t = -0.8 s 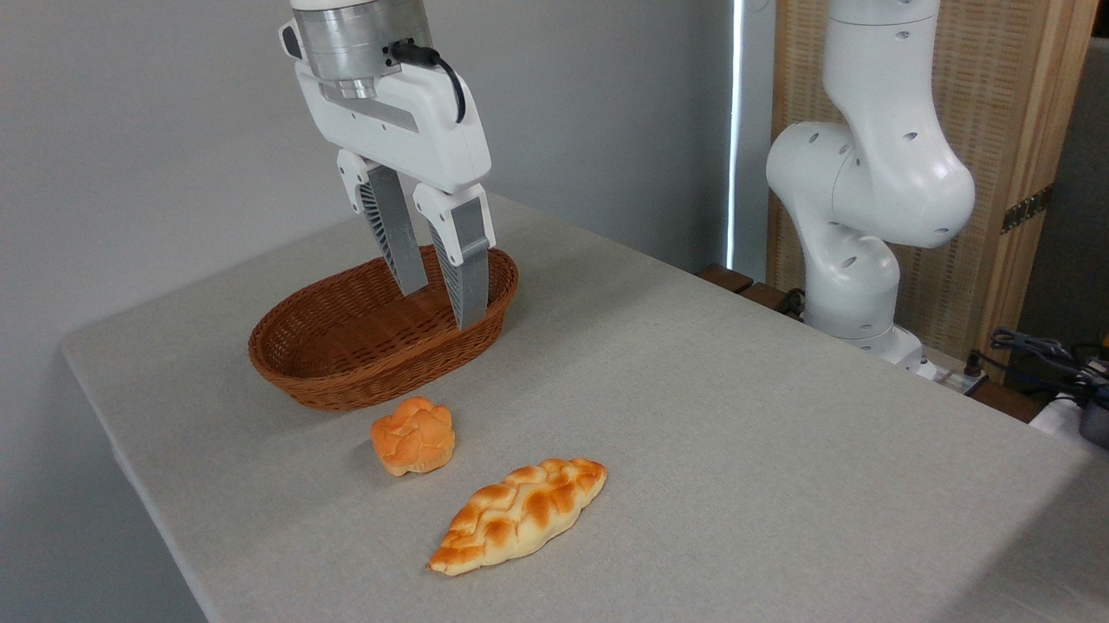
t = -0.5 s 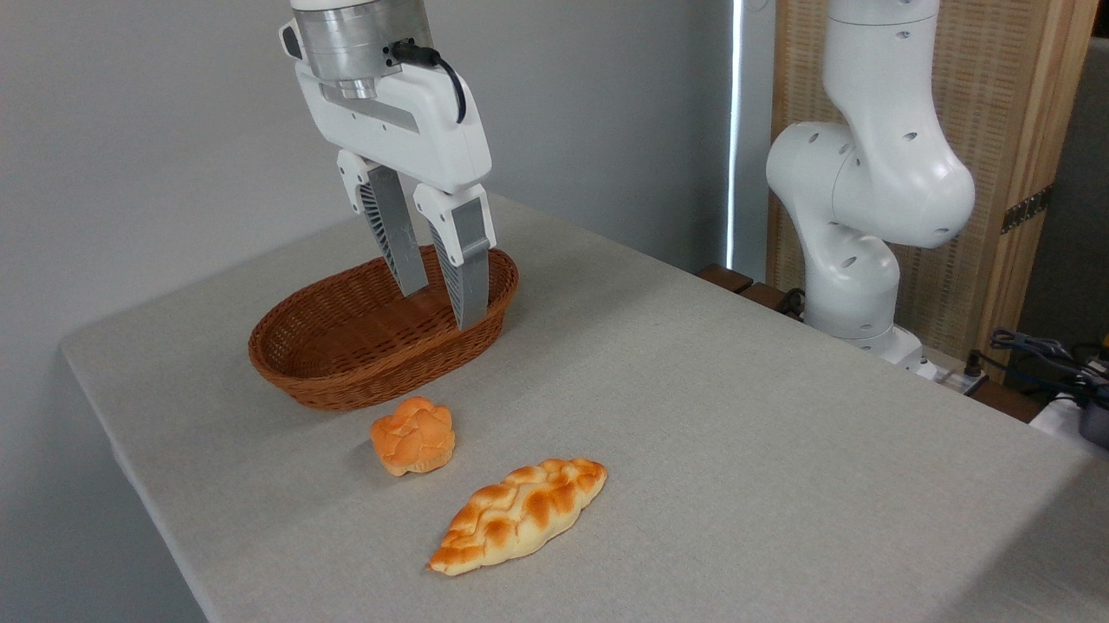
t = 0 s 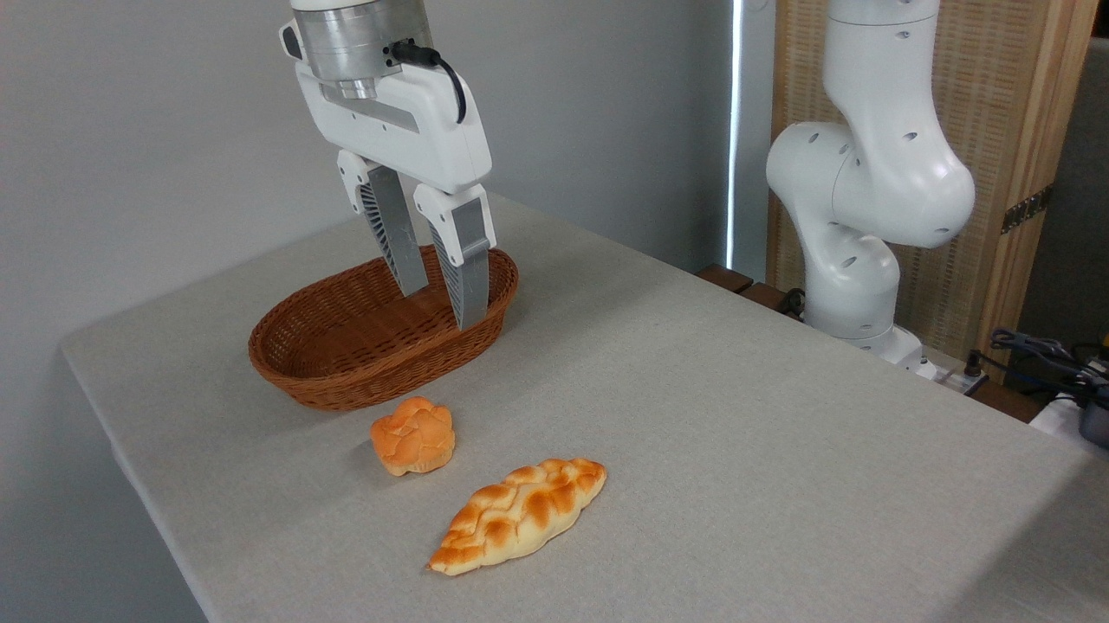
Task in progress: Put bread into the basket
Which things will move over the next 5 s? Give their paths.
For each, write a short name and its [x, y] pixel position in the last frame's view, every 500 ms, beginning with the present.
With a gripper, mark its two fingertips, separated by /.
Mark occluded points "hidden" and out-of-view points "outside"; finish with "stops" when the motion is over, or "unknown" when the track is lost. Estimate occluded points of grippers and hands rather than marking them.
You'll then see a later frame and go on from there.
round orange bread roll: [412, 436] [412, 436] [412, 436] [412, 436] [412, 436] [412, 436] [413, 438] [415, 440] [403, 417] [373, 382] [337, 349]
white gripper with grey fingers: [414, 291]/[471, 325] [405, 296]/[462, 331] [390, 324]/[442, 362] [378, 377]/[422, 420] [386, 406]/[428, 451] [393, 418]/[435, 462] [398, 425]/[432, 460] [402, 430]/[428, 455] [390, 405]/[414, 427] [360, 369]/[384, 390] [324, 338]/[347, 356]

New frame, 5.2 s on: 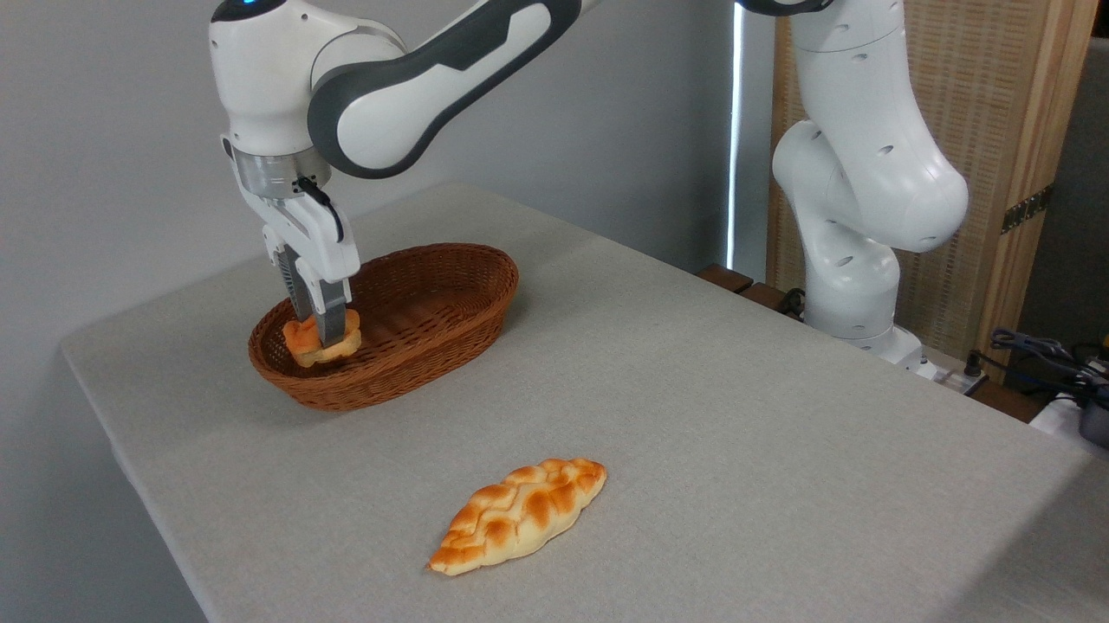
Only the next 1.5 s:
white gripper with grey fingers: [310, 325]/[333, 343] [305, 322]/[340, 350] [321, 280]/[355, 315] [397, 279]/[442, 317]

